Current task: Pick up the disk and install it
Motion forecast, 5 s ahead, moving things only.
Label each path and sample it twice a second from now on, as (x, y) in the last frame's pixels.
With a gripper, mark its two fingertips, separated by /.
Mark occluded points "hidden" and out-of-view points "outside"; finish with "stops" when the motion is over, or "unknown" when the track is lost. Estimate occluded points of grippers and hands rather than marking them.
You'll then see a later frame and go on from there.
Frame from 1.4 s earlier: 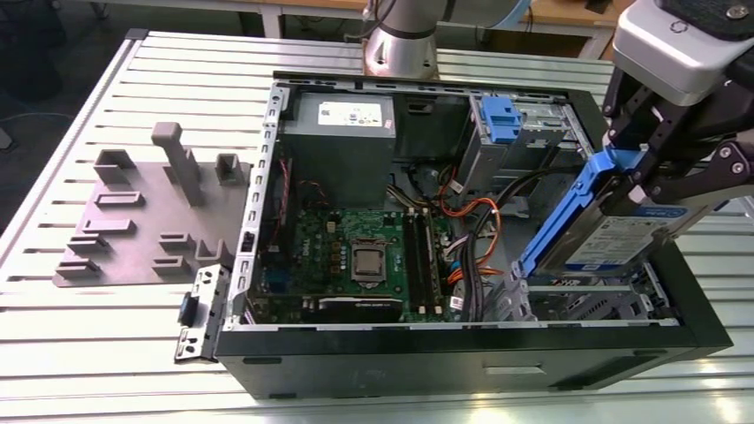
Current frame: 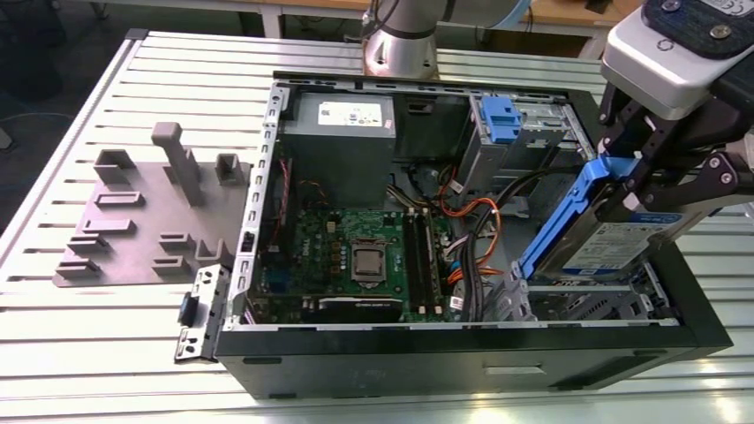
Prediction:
hard disk in blue caddy: (610, 227) (597, 243) (584, 259) (571, 275) (557, 291) stops
gripper: (612, 214)/(599, 187) (612, 214)/(599, 187) (614, 217)/(598, 184) (611, 226)/(592, 186) (602, 230)/(588, 198) (591, 225)/(587, 217) (583, 227)/(583, 227) (578, 233)/(578, 233) (573, 239)/(573, 238) stops

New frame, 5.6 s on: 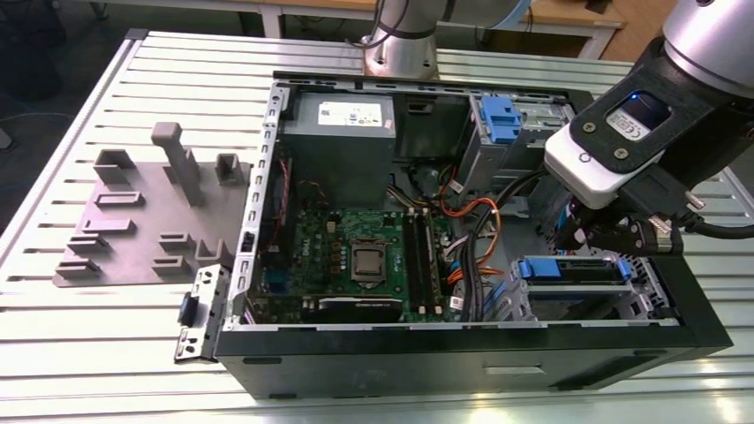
gripper: (569, 243)/(569, 243) (569, 244)/(569, 243) (569, 244)/(569, 243) (577, 244)/(577, 243) (595, 243)/(595, 243) (611, 242)/(611, 242) (622, 243)/(622, 242) (634, 241)/(633, 241) (629, 232)/(629, 231) (623, 221)/(623, 221) (620, 220)/(620, 220)

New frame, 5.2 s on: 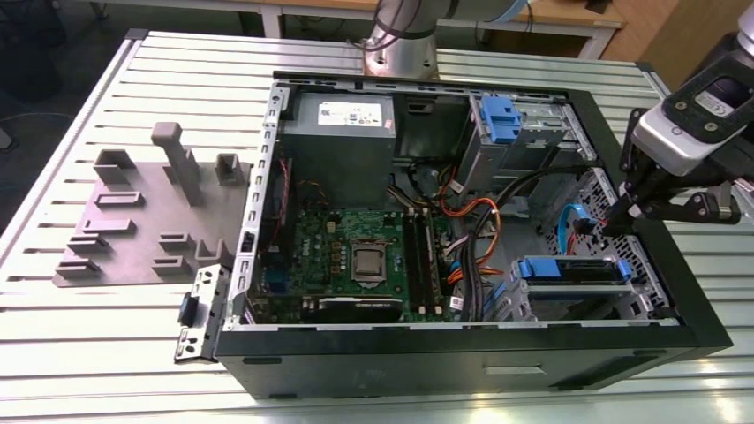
gripper: (620, 221)/(619, 220) (621, 223)/(621, 222) (623, 227)/(620, 221) (625, 231)/(618, 218) (624, 234)/(618, 222) (624, 234)/(617, 222) (624, 232)/(617, 221) (624, 232)/(614, 215) (624, 237)/(611, 216) (622, 242)/(610, 220) (618, 235)/(614, 228)

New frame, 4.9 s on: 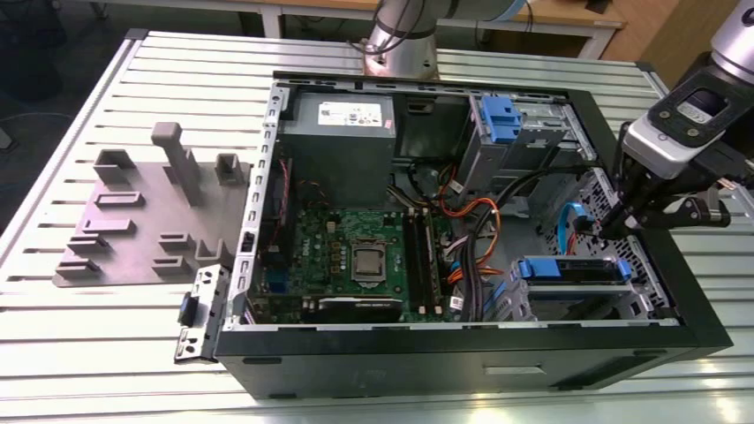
gripper: (619, 237)/(613, 226) (621, 232)/(618, 227) (620, 231)/(617, 226) (621, 231)/(618, 226) (622, 231)/(619, 226) (617, 232)/(614, 227) (615, 239)/(612, 234) (617, 249)/(614, 243) stops

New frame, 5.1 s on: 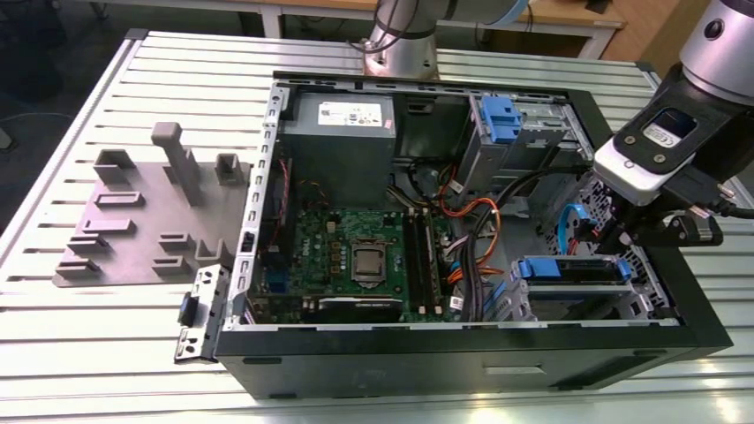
black power cable connector: (586, 233) (585, 233) (585, 234) (586, 238) (589, 242) (591, 246) stops
gripper: (615, 249)/(612, 244) (615, 249)/(612, 244) (612, 249)/(610, 244) (611, 252)/(608, 247) (605, 255)/(602, 249) (605, 256)/(602, 251) stops

